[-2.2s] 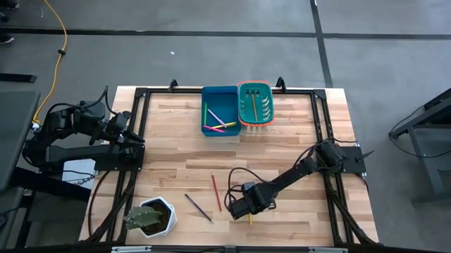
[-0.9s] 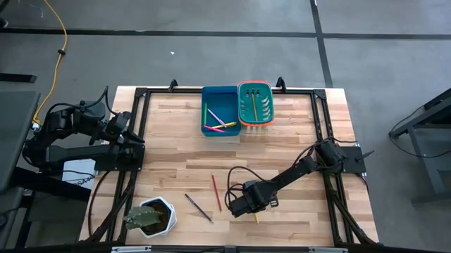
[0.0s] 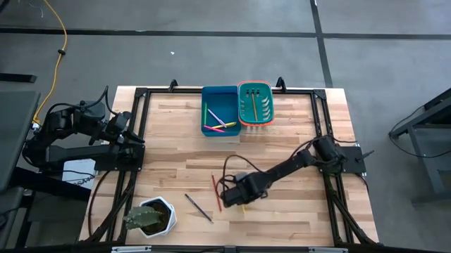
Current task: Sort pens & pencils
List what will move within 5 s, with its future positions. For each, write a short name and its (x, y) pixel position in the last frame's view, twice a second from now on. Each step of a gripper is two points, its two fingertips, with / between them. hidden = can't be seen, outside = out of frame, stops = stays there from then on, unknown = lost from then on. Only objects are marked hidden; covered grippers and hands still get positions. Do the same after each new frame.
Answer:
yellow pencil: (240, 200) (231, 177) (231, 149) (238, 118) (248, 102) (252, 102) (251, 106) stops
robot's left gripper: (145, 144)/(144, 146) (145, 144)/(144, 146) (145, 144)/(144, 146) (145, 143)/(144, 145) (145, 141)/(145, 143) (145, 140)/(145, 142) (145, 140)/(145, 142) (146, 140)/(146, 142) (162, 152)/(161, 154) (178, 158)/(177, 160) (189, 164)/(187, 166)
robot's right gripper: (241, 200)/(241, 200) (230, 177)/(230, 177) (226, 150)/(226, 150) (237, 115)/(237, 115) (250, 101)/(250, 101) (254, 107)/(254, 107) (251, 106)/(252, 106) (248, 105)/(251, 104) (217, 90)/(220, 89) (228, 95)/(229, 93) (239, 130)/(240, 128)

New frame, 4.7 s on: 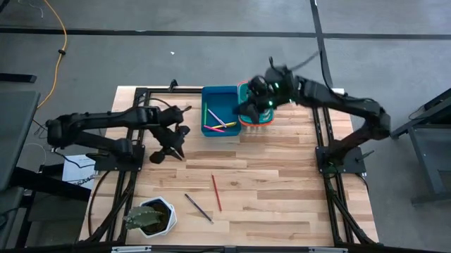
robot's left gripper: (183, 158)/(181, 160) (194, 169)/(193, 170) (201, 178)/(200, 179) (210, 178)/(208, 179) (209, 183)/(208, 184) (212, 183)/(211, 184) (215, 183)/(214, 184) (213, 186)/(211, 187) (215, 184)/(213, 185) (208, 181)/(206, 182) (216, 182)/(214, 183)
robot's right gripper: (233, 112)/(234, 109) (240, 140)/(241, 138) (244, 157)/(245, 156) (247, 168)/(248, 167) (249, 172)/(250, 171) (252, 175)/(253, 174) stops

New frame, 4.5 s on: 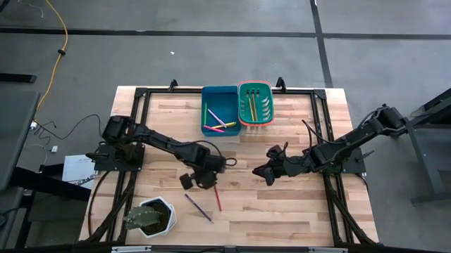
robot's left gripper: (208, 181)/(206, 182) (216, 182)/(214, 183) (211, 185)/(209, 186) (216, 186)/(214, 187) (217, 189)/(215, 189) (217, 190)/(215, 190) (219, 185)/(217, 186) (222, 185)/(220, 186) (218, 189)/(216, 190) stops

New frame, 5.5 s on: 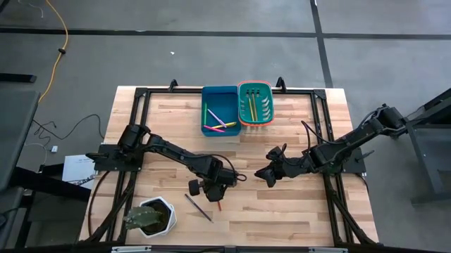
red pencil: (216, 193) (216, 193) (216, 193) (216, 193) (216, 193) (216, 193) (216, 193) (215, 193) (216, 191) (217, 189) (222, 180)
robot's left gripper: (216, 191)/(214, 192) (216, 191)/(214, 192) (218, 189)/(212, 190) (217, 190)/(212, 191) (217, 191)/(213, 191) (217, 190)/(213, 191) (217, 190)/(213, 191) (215, 190)/(214, 190) (214, 189)/(214, 189) (217, 187)/(216, 187) (220, 175)/(219, 175)

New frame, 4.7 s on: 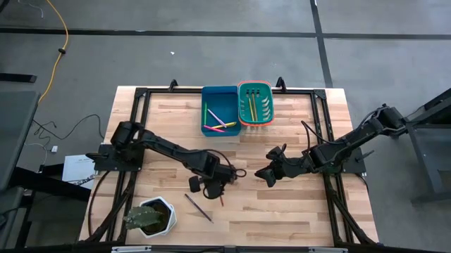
red pencil: (218, 188) (225, 174) (233, 159) (233, 155) (236, 158) stops
robot's left gripper: (218, 185)/(217, 185) (223, 165)/(223, 166) (232, 152)/(232, 153) (232, 150)/(232, 150) (234, 152)/(234, 152) stops
robot's right gripper: (255, 175)/(256, 173) (252, 173)/(253, 172) (246, 163)/(247, 161) (247, 160)/(248, 159) (248, 160)/(250, 161) (244, 164)/(246, 165) (244, 164)/(246, 165) (243, 165)/(245, 166) (239, 167)/(241, 167) stops

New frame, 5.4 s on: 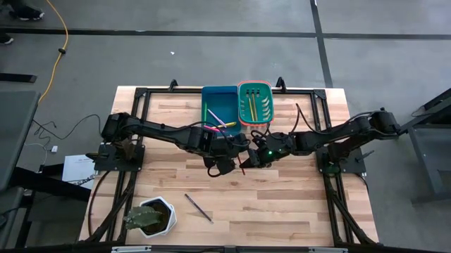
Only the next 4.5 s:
red pencil: (238, 158) (239, 158) (239, 152) (240, 135) (246, 118) (255, 105) (254, 106) (252, 105) stops
robot's left gripper: (237, 153)/(237, 153) (239, 154)/(235, 156) (234, 149)/(230, 151) (222, 137)/(218, 140) (217, 134)/(214, 137) (219, 137)/(216, 139) (218, 138)/(216, 140) (213, 147)/(210, 149) (201, 161)/(198, 163) (201, 167)/(198, 169)
robot's right gripper: (240, 167)/(240, 167) (241, 167)/(241, 167) (240, 163)/(240, 163) (240, 147)/(240, 147) (249, 125)/(249, 125) (255, 115)/(255, 115) (253, 110)/(254, 112) (249, 113)/(250, 114) (242, 131)/(243, 132) (253, 156)/(255, 155)

